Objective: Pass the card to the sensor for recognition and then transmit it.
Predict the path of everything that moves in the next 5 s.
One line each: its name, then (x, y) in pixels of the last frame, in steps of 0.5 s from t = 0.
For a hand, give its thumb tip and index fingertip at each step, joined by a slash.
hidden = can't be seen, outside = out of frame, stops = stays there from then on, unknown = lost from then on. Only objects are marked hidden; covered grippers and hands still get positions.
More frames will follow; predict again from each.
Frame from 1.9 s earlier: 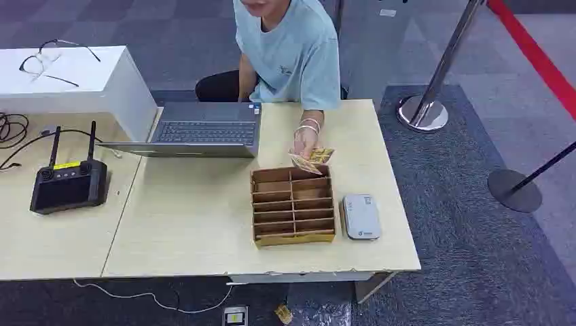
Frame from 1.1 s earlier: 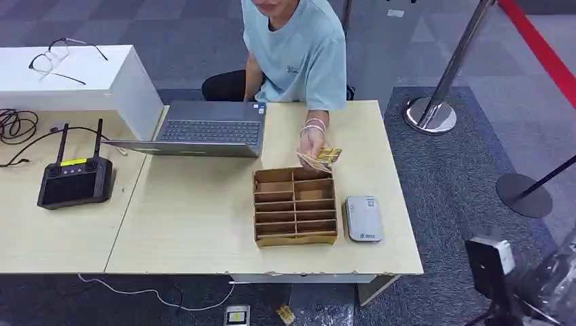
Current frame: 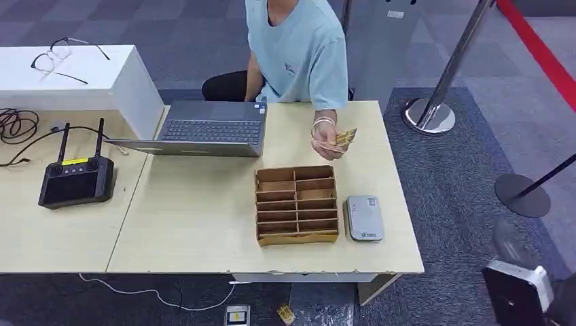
yellow card: (329, 149) (350, 167) (347, 166) (347, 175) (335, 174) (331, 182) (328, 189) (329, 195) (333, 200) (339, 199) (375, 193)
yellow card: (345, 138) (358, 155) (358, 151) (360, 159) (356, 163) (354, 169) (352, 174) (351, 176) (342, 173) (307, 146) (260, 113)
yellow card: (343, 140) (356, 157) (356, 154) (358, 161) (355, 165) (352, 170) (351, 175) (349, 177) (341, 174) (309, 148) (263, 116)
yellow card: (338, 143) (353, 159) (353, 157) (355, 163) (352, 166) (350, 171) (349, 176) (347, 178) (339, 175) (313, 150) (266, 117)
yellow card: (330, 146) (342, 164) (343, 162) (342, 168) (347, 167) (347, 172) (346, 176) (345, 178) (339, 176) (320, 152) (270, 120)
robot hand: (500, 225)/(572, 212) (395, 210)/(451, 148) (378, 220)/(421, 157) (349, 221)/(371, 156) (324, 213)/(325, 173) (324, 214)/(323, 179) (326, 212)/(323, 186) (330, 206)/(325, 195) (328, 202)/(324, 195) (336, 200)/(331, 193) (371, 192)/(372, 185)
human hand on the right: (332, 143)/(341, 150) (344, 159)/(355, 163) (344, 158)/(357, 160) (344, 164)/(357, 167) (339, 167)/(354, 168) (335, 171)/(351, 173) (333, 174)/(350, 177) (332, 178)/(349, 180) (329, 175)/(340, 178) (316, 145)/(305, 152) (265, 113)/(256, 118)

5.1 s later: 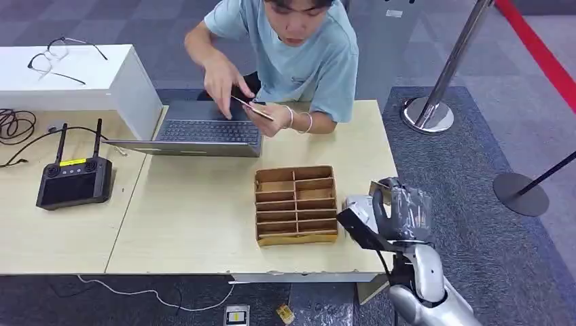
yellow card: (383, 192) (383, 194) (374, 192) (363, 203) (356, 211) (358, 207) (364, 194) (370, 182) (363, 164) (348, 159) (335, 161)
yellow card: (250, 106) (297, 209) (311, 226) stops
yellow card: (254, 109) (275, 131) (290, 150) (281, 206) hidden hidden hidden (281, 225) stops
yellow card: (256, 111) (278, 131) (294, 150) (275, 144) (268, 145) (273, 159) (279, 178) (284, 198) (313, 212) stops
yellow card: (260, 113) (282, 132) (300, 150) (277, 150) (274, 151) (275, 150) (272, 149) (269, 148) (274, 152) (279, 185) (286, 215)
robot hand: (378, 191)/(381, 184) (379, 193)/(382, 185) (369, 192)/(372, 184) (356, 200)/(362, 195) (353, 211)/(357, 203) (356, 209)/(360, 199) (360, 197)/(366, 187) (364, 185)/(373, 175) (359, 165)/(366, 154) (345, 161)/(350, 149) (333, 163)/(336, 151)
human hand on the right: (255, 106)/(247, 111) (271, 128)/(263, 133) (280, 145)/(279, 153) (276, 143)/(262, 146) (275, 144)/(257, 146) (274, 146)/(257, 148) (272, 146)/(254, 149) (271, 147)/(252, 150) (269, 145)/(260, 145) (270, 138)/(263, 138) (267, 111)/(265, 118)
human hand on the left: (251, 95)/(229, 116) (293, 203)/(298, 212) (311, 195)/(305, 214) (286, 212)/(284, 225) (280, 204)/(276, 218) (283, 194)/(277, 209) (282, 194)/(277, 205) (281, 194)/(276, 202) (295, 186)/(296, 195) (277, 174)/(278, 184) (279, 190)/(280, 202)
bystander's hand: outside outside (1, 231)/(4, 242) (1, 248)/(15, 259) (1, 259)/(23, 269) outside outside outside outside outside outside

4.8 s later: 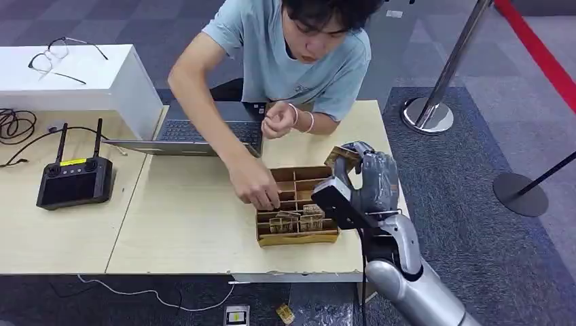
yellow card: (342, 159) (326, 164) (309, 168) (294, 175) (265, 124) (243, 72) hidden hidden hidden hidden hidden
yellow card: (288, 215) (283, 214) (277, 214) stops
robot hand: (339, 161)/(344, 150) (322, 166)/(325, 154) (306, 170)/(307, 158) (290, 180)/(294, 152) (281, 193)/(294, 141) (278, 200)/(294, 140) (278, 200)/(294, 149) (278, 203)/(294, 159) (286, 207)/(295, 164) (298, 209)/(297, 167) (301, 210)/(299, 170)
human hand on the right: (267, 114)/(265, 122) (266, 106)/(263, 113) (265, 97)/(261, 104) (264, 93)/(260, 99) (268, 93)/(264, 103) (255, 77)/(251, 86) (238, 58)/(235, 64) (237, 61)/(237, 67) (245, 73)/(246, 80) (256, 83)/(255, 90) (256, 83)/(255, 90)
human hand on the left: (277, 195)/(278, 206) (282, 184)/(283, 195) (288, 174)/(287, 184) (281, 169)/(279, 178) (254, 117)/(250, 126) (237, 67)/(231, 72) (235, 52)/(229, 58) (237, 77)/(230, 83) (239, 96)/(229, 100) stops

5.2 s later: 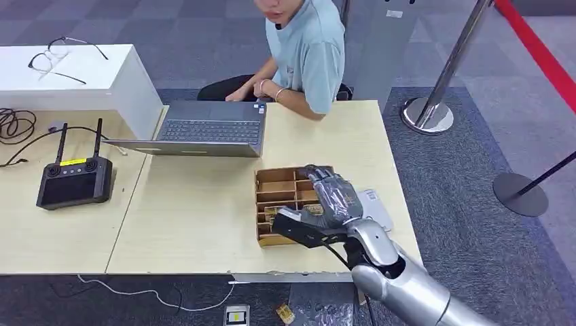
robot hand: (301, 210)/(300, 171) (306, 208)/(303, 191) (310, 213)/(307, 192) (312, 214)/(308, 194) (312, 216)/(309, 198) (312, 218)/(309, 201) (313, 217)/(309, 205) (314, 216)/(310, 207) (314, 215)/(312, 207) (314, 212)/(314, 206) (311, 202)/(313, 196)

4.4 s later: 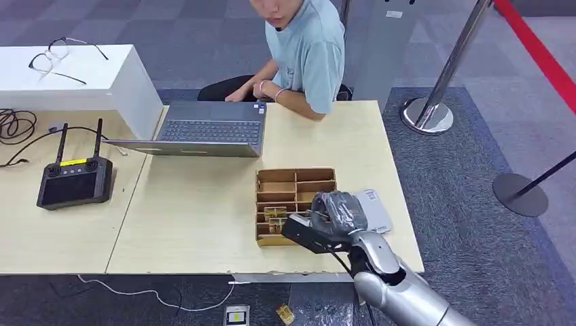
robot hand: (315, 214)/(314, 208) (312, 204)/(313, 198) (309, 194)/(313, 189) (306, 187)/(312, 183) (302, 200)/(305, 194) (302, 216)/(304, 209) (304, 219)/(304, 208) (306, 217)/(304, 200) (306, 220)/(304, 204) (305, 223)/(303, 209) (305, 224)/(303, 211)

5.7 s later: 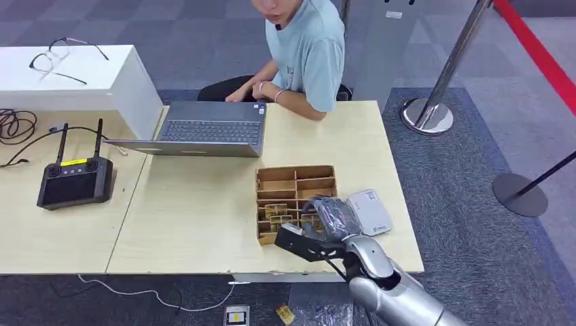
robot hand: (307, 225)/(303, 210) (309, 225)/(306, 207) (313, 225)/(309, 208) (317, 222)/(312, 213) (321, 222)/(315, 214) (324, 222)/(318, 213) (318, 222)/(316, 212) (318, 225)/(315, 215) stops

